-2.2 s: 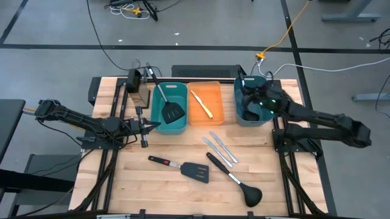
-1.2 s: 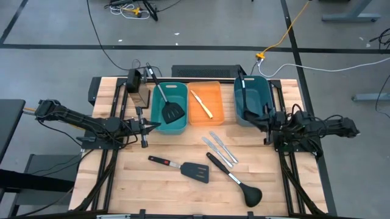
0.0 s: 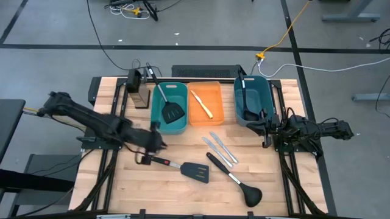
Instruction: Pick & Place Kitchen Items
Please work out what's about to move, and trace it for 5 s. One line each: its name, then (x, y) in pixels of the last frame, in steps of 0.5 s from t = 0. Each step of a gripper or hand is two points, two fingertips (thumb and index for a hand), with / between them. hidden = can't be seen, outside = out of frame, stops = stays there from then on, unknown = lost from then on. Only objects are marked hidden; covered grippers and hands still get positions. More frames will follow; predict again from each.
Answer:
slotted spatula with red-marked handle: (181, 168) (181, 168) (181, 168) (180, 168) (179, 161) (179, 141) (173, 122) (166, 102) (165, 101) (166, 104) (166, 106)
robot's left gripper: (167, 146)/(167, 149) (169, 157)/(165, 167) (169, 158)/(164, 168) (168, 161)/(165, 165) (166, 156)/(164, 161) (169, 113)/(168, 117) (148, 77)/(146, 80) (155, 85)/(152, 87) (158, 89)/(154, 91) (160, 93)/(156, 95) (159, 89)/(153, 92)

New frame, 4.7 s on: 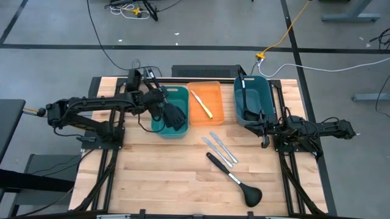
robot's left gripper: (160, 93)/(156, 95) (157, 86)/(152, 90) (153, 108)/(153, 111) (151, 119)/(151, 119) (152, 119)/(152, 119) (152, 124)/(152, 124) stops
robot's right gripper: (245, 127)/(245, 126) (245, 127)/(245, 126) (245, 127)/(245, 126) (245, 126)/(245, 125) (245, 126)/(245, 125) (245, 126)/(245, 125) (245, 125)/(245, 125) (242, 126)/(242, 126) (227, 141)/(227, 140) (214, 145)/(214, 145) (212, 153)/(212, 153)

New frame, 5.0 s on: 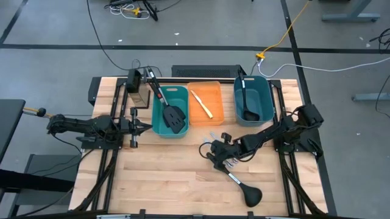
black ladle with steel neck: (235, 179) (239, 171) (239, 169) (239, 169) (239, 169) (237, 170) (228, 179) (225, 186) stops
hand on the left: outside outside outside outside outside outside outside outside (336, 74)/(333, 79) (303, 32)/(301, 38) outside
robot's right gripper: (212, 153)/(212, 153) (211, 159)/(211, 159) (211, 162)/(211, 161) (240, 174)/(244, 165) (245, 173)/(249, 166) (241, 174)/(242, 172) (231, 186)/(231, 183) (228, 193)/(228, 192) (226, 192)/(226, 188) (226, 195)/(226, 187) (214, 167)/(215, 165)

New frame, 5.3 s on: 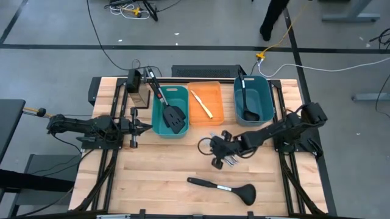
silver table knife: (217, 152) (217, 152) (217, 152) (217, 152) (216, 155) (215, 158) (213, 161) (213, 165) (214, 167) stops
robot's right gripper: (211, 151)/(211, 150) (212, 142)/(212, 142) (219, 148)/(219, 147) (218, 149)/(218, 149) (215, 155)/(215, 155) (214, 159)/(214, 159) (218, 159)/(218, 159) (217, 164)/(217, 164) (219, 162)/(219, 162) (224, 168)/(225, 168) (219, 160)/(219, 160)

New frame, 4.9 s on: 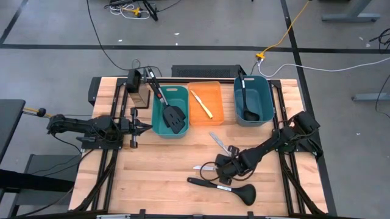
silver table knife: (224, 147) (224, 147) (223, 148) (220, 152) (219, 155) stops
robot's left gripper: (153, 126)/(153, 127) (153, 126)/(153, 127) (153, 126)/(153, 127) (153, 126)/(153, 127) (153, 126)/(153, 127) (153, 123)/(153, 123) (177, 146)/(177, 146) (196, 169)/(196, 169) (201, 161)/(201, 161) (202, 154)/(202, 154) (200, 154)/(200, 154)
robot's right gripper: (221, 165)/(221, 165) (226, 141)/(226, 141) (222, 142)/(222, 142) (215, 148)/(215, 148) (213, 150)/(213, 150) (210, 148)/(210, 148) (219, 150)/(219, 150) (223, 161)/(224, 156) (229, 161)/(231, 155) stops

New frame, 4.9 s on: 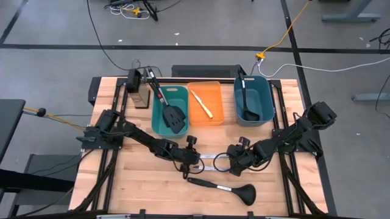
robot's left gripper: (200, 154)/(200, 154) (201, 157)/(201, 157) (202, 158)/(202, 158) (201, 158)/(201, 158) (201, 159)/(201, 159) (201, 158)/(201, 158) (201, 157)/(201, 159) (199, 158)/(198, 159) (198, 159)/(198, 159) (198, 158)/(198, 159) (191, 160)/(190, 160)
robot's right gripper: (229, 160)/(231, 154) (229, 160)/(231, 154) (231, 162)/(233, 156) (237, 159)/(238, 153) (237, 161)/(237, 155) (237, 158)/(237, 156) (237, 159)/(238, 156) (237, 158)/(237, 156) (236, 159)/(236, 156) (234, 158)/(234, 155) (232, 156)/(232, 153)

